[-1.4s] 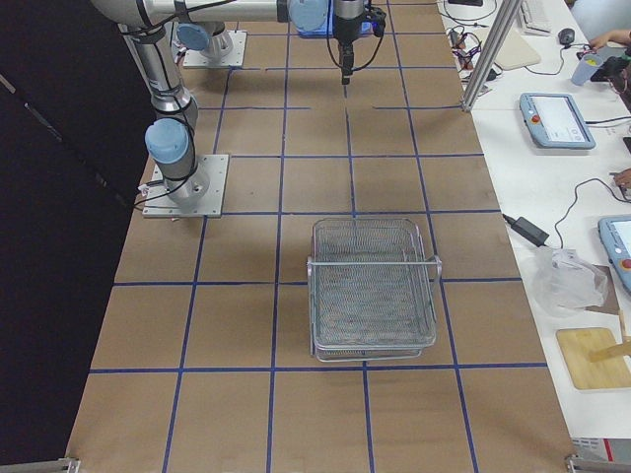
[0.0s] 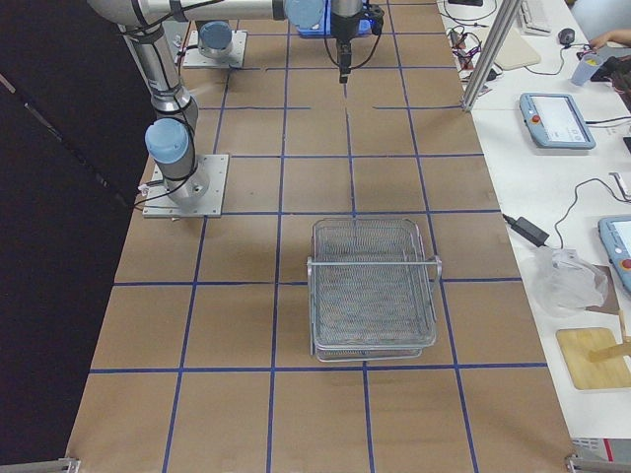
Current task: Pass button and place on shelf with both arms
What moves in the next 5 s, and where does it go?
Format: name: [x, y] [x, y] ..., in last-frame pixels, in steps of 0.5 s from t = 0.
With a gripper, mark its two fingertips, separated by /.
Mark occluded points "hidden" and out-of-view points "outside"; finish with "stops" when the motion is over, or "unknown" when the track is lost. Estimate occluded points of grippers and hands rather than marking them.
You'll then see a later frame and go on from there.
robot's left gripper: outside/[339, 4] [359, 0]/[344, 6] [359, 8]/[343, 12] [350, 17]/[334, 19] [352, 20]/[335, 23] [352, 23]/[336, 26] [350, 25]/[340, 27] [353, 19]/[345, 20] [358, 13]/[349, 13] [358, 23]/[349, 21] [355, 37]/[344, 34]
robot's right gripper: [341, 64]/[343, 83] [334, 58]/[335, 77] [335, 57]/[336, 76] [336, 57]/[337, 77] [337, 56]/[339, 76] [336, 58]/[340, 77] [336, 59]/[340, 78] [337, 55]/[341, 75] [338, 50]/[345, 69] [337, 50]/[351, 69] [327, 52]/[350, 69]

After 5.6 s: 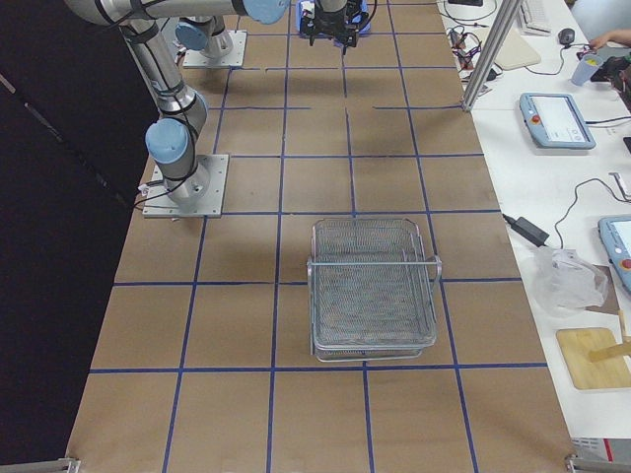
red and blue push button: hidden hidden [327, 34] [323, 33] [321, 32] [319, 31] [321, 41] [324, 58] [340, 114] [356, 171] [366, 212]
robot's left gripper: [343, 44]/[331, 40] [337, 41]/[325, 37] [331, 41]/[319, 37] [328, 40]/[316, 36] [327, 38]/[314, 33] [327, 37]/[314, 32] [339, 34]/[310, 24] [348, 25]/[320, 16] [359, 16]/[333, 11] [359, 1]/outside outside
robot's right gripper: [314, 44]/[344, 53] [312, 40]/[342, 45] [311, 35]/[341, 40] [310, 33]/[340, 38] [310, 34]/[334, 39] [315, 35]/[325, 37] [314, 35]/[325, 37] [320, 65]/[331, 67] [347, 129]/[358, 132] [357, 189]/[369, 193] [362, 220]/[373, 225]

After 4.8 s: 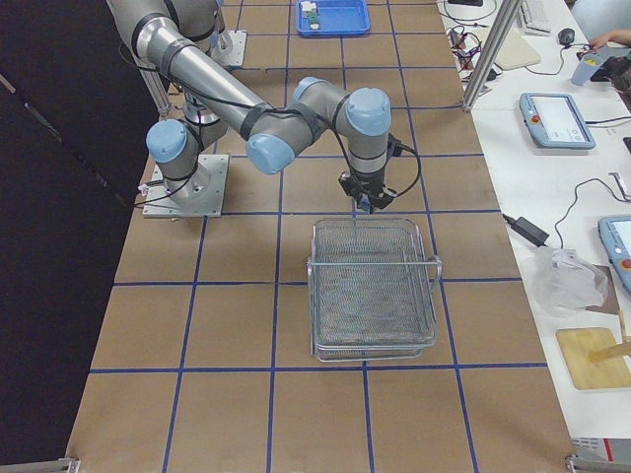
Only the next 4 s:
red and blue push button: [365, 202] [367, 224] [365, 230] [362, 234] stops
robot's right gripper: [360, 207]/[371, 212] [363, 229]/[374, 235] [354, 218]/[379, 234] [350, 166]/[372, 187] [346, 100]/[359, 119] [340, 64]/[345, 83] [339, 54]/[339, 74] stops

